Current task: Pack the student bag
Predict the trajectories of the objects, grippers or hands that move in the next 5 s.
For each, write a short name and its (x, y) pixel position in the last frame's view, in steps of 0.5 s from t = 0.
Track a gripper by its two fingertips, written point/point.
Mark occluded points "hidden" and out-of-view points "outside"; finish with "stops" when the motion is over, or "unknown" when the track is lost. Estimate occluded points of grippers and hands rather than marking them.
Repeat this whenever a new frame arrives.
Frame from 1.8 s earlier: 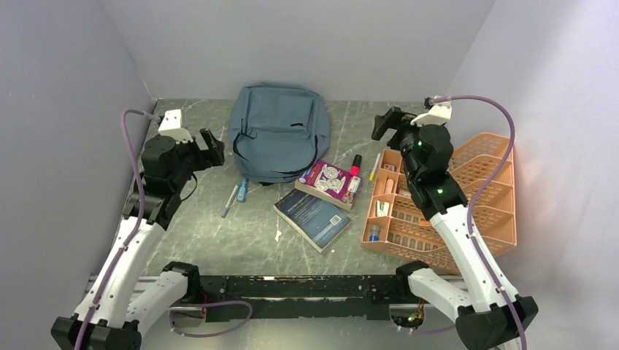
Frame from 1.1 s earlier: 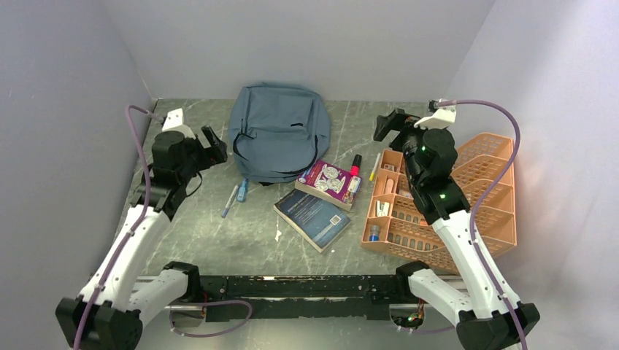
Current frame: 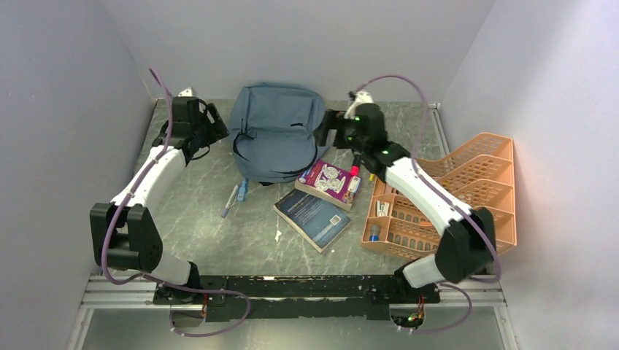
blue-grey backpack: (280, 132) (280, 132) (280, 132) (280, 132) (280, 132) (280, 129) (271, 112) (262, 112) (247, 120) (238, 125) (240, 125)
robot's left gripper: (207, 139)/(227, 130) (201, 143)/(220, 135) (229, 160)/(246, 153) (245, 177)/(261, 165) (260, 177)/(274, 163) (267, 160)/(268, 160) (251, 90)/(251, 90) (235, 92)/(236, 92) (210, 108)/(211, 108) (204, 119)/(205, 119) (206, 118)/(207, 118)
robot's right gripper: (315, 132)/(340, 132) (261, 124)/(280, 122) (263, 139)/(283, 136) (290, 138)/(314, 136) (304, 146)/(330, 145) (315, 149)/(341, 148) (320, 151)/(347, 150) (317, 157)/(343, 155) (299, 142)/(324, 144) (279, 136)/(298, 144) (281, 138)/(284, 139)

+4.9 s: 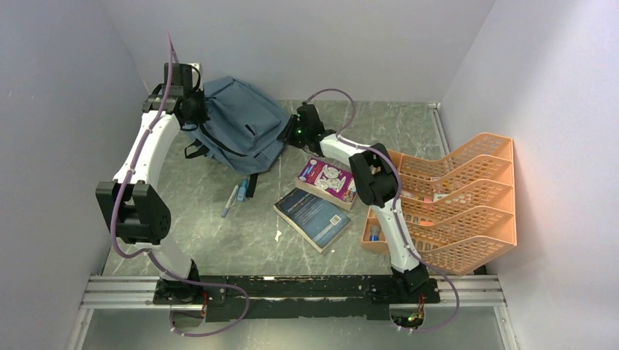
blue-grey backpack: (238, 125) (259, 130) (269, 133) (276, 136) (277, 139) (277, 139) (277, 139) (277, 139) (279, 140) (276, 145) (272, 152)
robot's left gripper: (206, 119)/(206, 119) (215, 117)/(216, 117) (228, 123)/(229, 123) (236, 119)/(236, 119) (239, 122)/(240, 122) (241, 121)/(241, 121) (242, 122)/(243, 122) (242, 122)/(243, 122) (241, 122)/(241, 122) (237, 124)/(246, 126) (207, 117)/(224, 116)
robot's right gripper: (279, 138)/(284, 141) (303, 132)/(303, 132) (315, 159)/(330, 162) (295, 125)/(309, 125) (255, 115)/(263, 114) (249, 111)/(259, 112) (252, 108)/(256, 109) (254, 108)/(254, 108) (252, 96)/(252, 96) (251, 101)/(251, 101) (251, 113)/(251, 113)

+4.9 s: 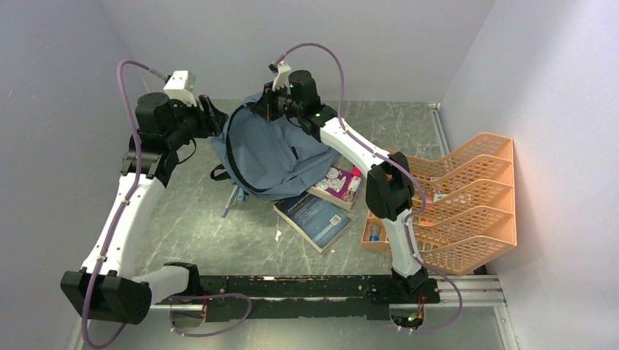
blue-grey backpack: (272, 151) (274, 160) (276, 167) (276, 167) (276, 167) (277, 165) stops
robot's left gripper: (211, 115)/(227, 116) (213, 133)/(231, 129) (218, 129)/(236, 127) (230, 139)/(247, 137) (241, 140)/(246, 139) (244, 139)/(244, 139) (245, 136)/(246, 136) (252, 135)/(252, 135) (253, 130)/(253, 130) (250, 128)/(250, 128) (229, 129)/(246, 124)
robot's right gripper: (252, 109)/(252, 109) (251, 129)/(251, 129) (250, 143)/(250, 143) (246, 147)/(246, 147) (247, 153)/(247, 152) (238, 166)/(238, 166) (245, 186)/(245, 186) (256, 187)/(256, 187) (230, 187)/(230, 187) (246, 219)/(246, 219) (254, 220)/(254, 220)

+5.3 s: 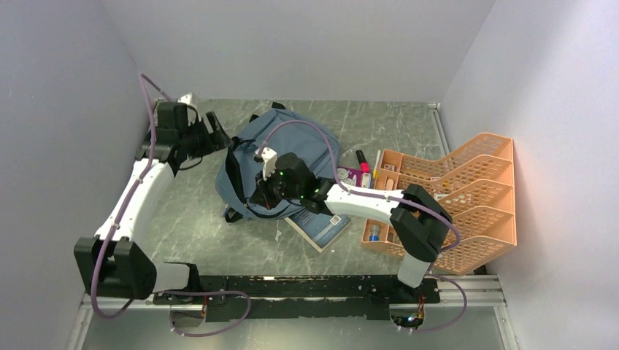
blue-grey backpack: (278, 164) (279, 164) (279, 163) (276, 156) (274, 151) (270, 150) stops
robot's left gripper: (210, 148)/(231, 141) (212, 191)/(228, 181) (225, 187)/(229, 185) (228, 163)/(228, 163) (227, 144)/(227, 144) (209, 145)/(209, 145) (207, 149)/(213, 145) (229, 154)/(244, 155) (250, 167)/(263, 174) (251, 168)/(264, 175) (257, 170)/(269, 178)
robot's right gripper: (251, 199)/(251, 199) (248, 197)/(248, 197) (247, 199)/(247, 199) (246, 200)/(246, 200) (265, 196)/(265, 196) (291, 182)/(291, 182) (287, 182)/(287, 182) (278, 166)/(278, 166) (284, 167)/(284, 167) stops

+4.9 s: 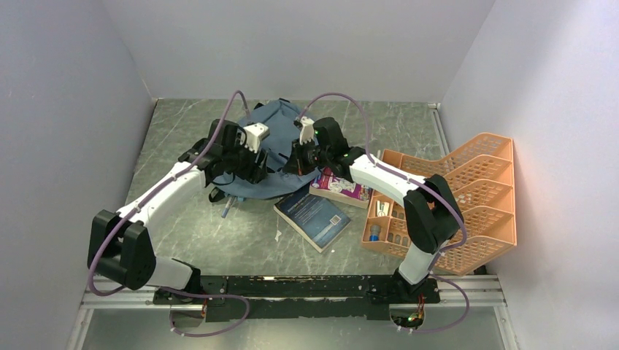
robot's left gripper: (256, 168)/(268, 176) (267, 182)/(271, 185) (276, 190)/(276, 190) (275, 192)/(275, 192) (275, 190)/(275, 191) (251, 173)/(268, 177) (207, 181)/(232, 175) (220, 181)/(223, 180) (228, 129)/(235, 128) (206, 168)/(230, 159) (215, 182)/(227, 178)
robot's right gripper: (284, 169)/(284, 169) (285, 170)/(285, 170) (293, 171)/(293, 171) (308, 164)/(308, 164) (311, 160)/(311, 160) (310, 175)/(311, 175) (301, 170)/(313, 167) (288, 178)/(300, 172) (288, 171)/(302, 166) (291, 173)/(305, 168) (292, 176)/(306, 170)

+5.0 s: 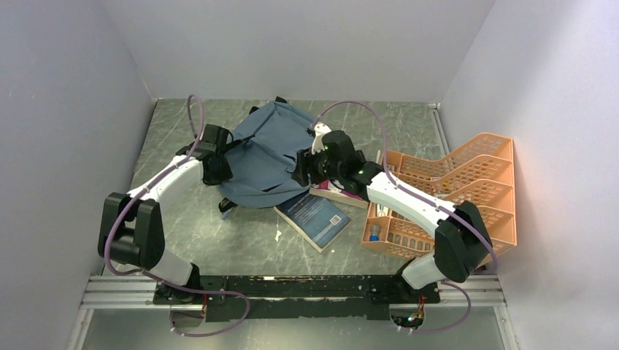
blue-grey backpack: (270, 157) (277, 138) (281, 138) (281, 139) (281, 140) (279, 142) stops
robot's left gripper: (217, 181)/(226, 178) (233, 135)/(233, 135) (232, 137)/(233, 137) (233, 138)/(233, 138) (235, 138)/(235, 138) (229, 152)/(230, 152) (220, 165)/(220, 165) stops
robot's right gripper: (293, 175)/(307, 170) (291, 175)/(305, 170) (284, 182)/(297, 176) (258, 145)/(276, 139) (238, 158)/(259, 148) (238, 166)/(257, 157) (247, 163)/(250, 161) (238, 171)/(248, 161) (236, 186)/(247, 170) (242, 176)/(242, 175) (264, 147)/(264, 147)

